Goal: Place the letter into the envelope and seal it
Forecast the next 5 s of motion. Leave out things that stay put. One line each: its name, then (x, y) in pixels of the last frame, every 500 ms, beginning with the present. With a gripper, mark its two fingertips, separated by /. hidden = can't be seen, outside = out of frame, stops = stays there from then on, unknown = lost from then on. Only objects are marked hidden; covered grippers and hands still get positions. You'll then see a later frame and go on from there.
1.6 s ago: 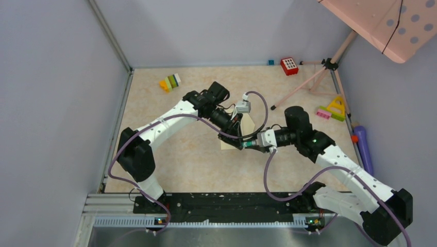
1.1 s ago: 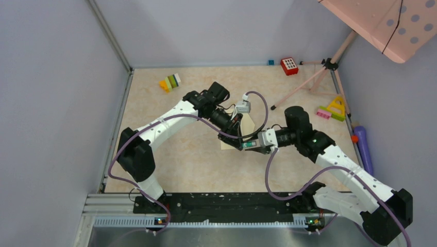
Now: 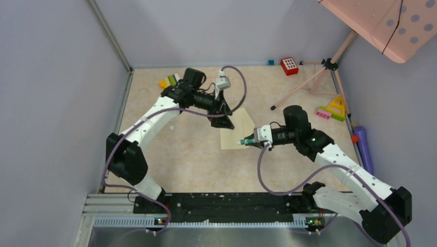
robot's left gripper: (232, 115)/(234, 127) (217, 115)/(224, 119) (221, 119)/(226, 118) (222, 120)/(227, 118) (226, 121)/(227, 120) (229, 121)/(230, 121) (230, 126)/(230, 126) stops
robot's right gripper: (245, 143)/(244, 139) (243, 125)/(243, 121) (241, 124)/(241, 121) (238, 125)/(238, 122) (236, 128)/(236, 125) (235, 128)/(235, 125) (235, 128)/(234, 125) (236, 127)/(236, 124) (237, 128)/(236, 125) (237, 126)/(236, 123) (235, 123)/(235, 119)

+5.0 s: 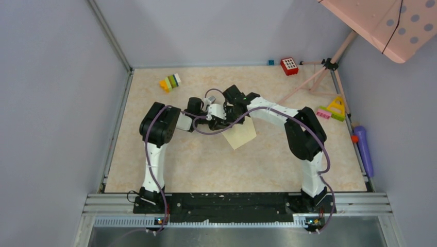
robot's right gripper: (235, 122)/(235, 119) (234, 122)/(234, 119) (235, 123)/(235, 120) (238, 128)/(237, 124) (237, 126)/(237, 122) (234, 120)/(234, 117) (234, 120)/(234, 117) (239, 129)/(239, 125) (236, 127)/(236, 124) (234, 130)/(234, 127) (234, 133)/(233, 129)

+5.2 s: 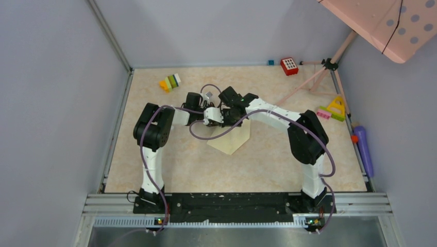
robot's right gripper: (232, 126)/(232, 123) (232, 128)/(232, 125) (230, 131)/(229, 128) (228, 133)/(228, 129) (224, 136)/(224, 133) (222, 138)/(221, 135) (228, 130)/(227, 127) (228, 128)/(228, 125) (226, 131)/(226, 128) (222, 135)/(221, 132) (220, 137)/(220, 134)

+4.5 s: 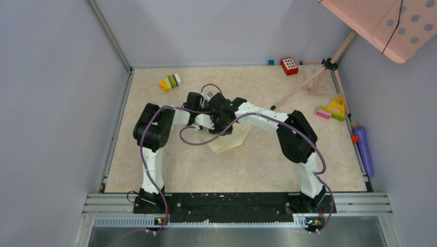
robot's right gripper: (222, 135)/(221, 132) (220, 137)/(220, 134) (227, 126)/(227, 123) (226, 127)/(226, 124) (221, 132)/(221, 129) (221, 135)/(221, 132) (221, 131)/(221, 128) (227, 128)/(228, 125) (230, 126)/(230, 123) (233, 123)/(233, 120) (238, 119)/(239, 116)

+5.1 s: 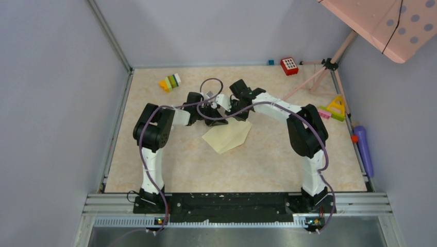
robot's right gripper: (238, 119)/(239, 116) (230, 127)/(231, 124) (228, 129)/(228, 126) (230, 128)/(230, 125) (234, 124)/(235, 121) (238, 122)/(238, 119) (229, 128)/(230, 125) (226, 131)/(226, 128) (226, 130)/(226, 127) (230, 130)/(230, 127) (238, 127)/(238, 124)

